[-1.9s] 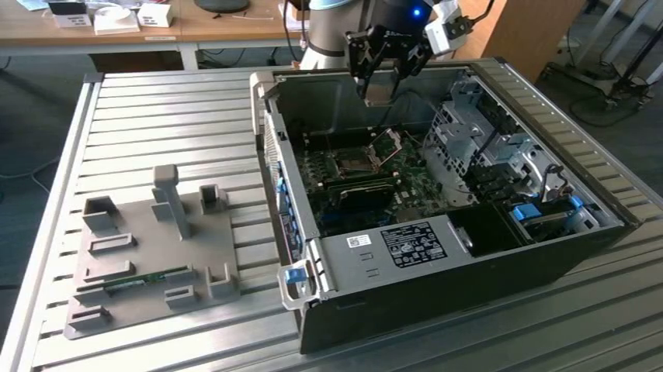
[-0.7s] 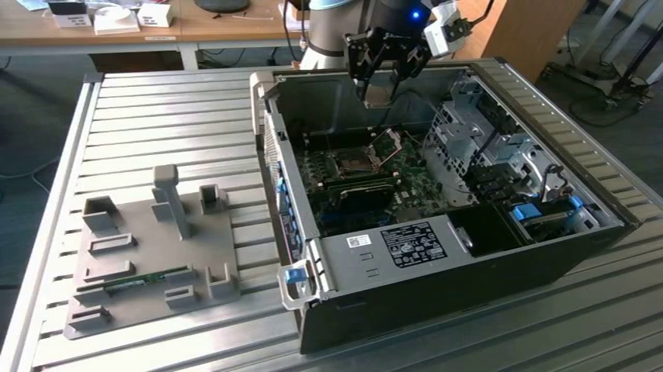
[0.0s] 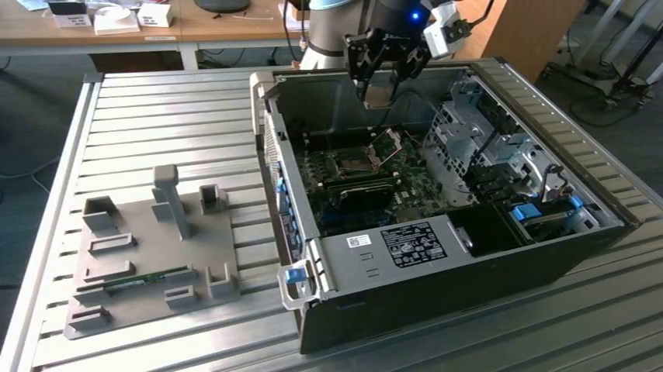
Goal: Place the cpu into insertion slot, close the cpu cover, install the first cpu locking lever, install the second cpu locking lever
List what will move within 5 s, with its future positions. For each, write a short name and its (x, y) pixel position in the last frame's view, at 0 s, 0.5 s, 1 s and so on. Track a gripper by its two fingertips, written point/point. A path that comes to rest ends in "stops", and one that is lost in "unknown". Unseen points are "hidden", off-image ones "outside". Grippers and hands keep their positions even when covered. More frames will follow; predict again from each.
square silver CPU: (378, 96) (377, 97) (377, 99) (376, 103) (376, 106) (375, 110) (374, 112) stops
gripper: (387, 97)/(363, 98) (387, 97)/(363, 99) (386, 100)/(362, 101) (386, 103)/(362, 105) (386, 106)/(362, 108) (385, 109)/(361, 111) (385, 110)/(361, 113) stops

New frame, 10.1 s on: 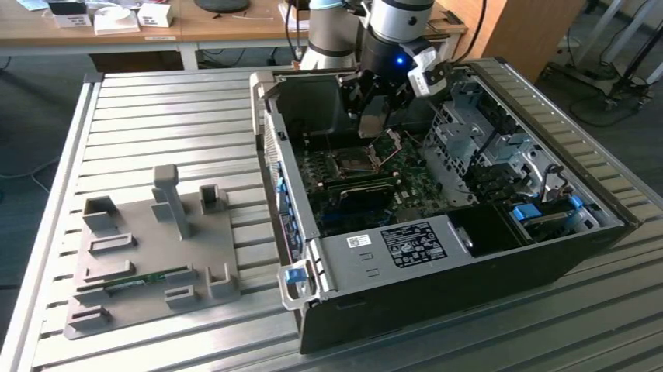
square silver CPU: (371, 126) (370, 127) (370, 127) (370, 128) (370, 130) (369, 133) (367, 135) stops
gripper: (381, 123)/(358, 126) (381, 124)/(358, 127) (381, 124)/(358, 127) (381, 125)/(358, 128) (380, 127)/(357, 130) (379, 130)/(356, 133) (378, 133)/(356, 135) stops

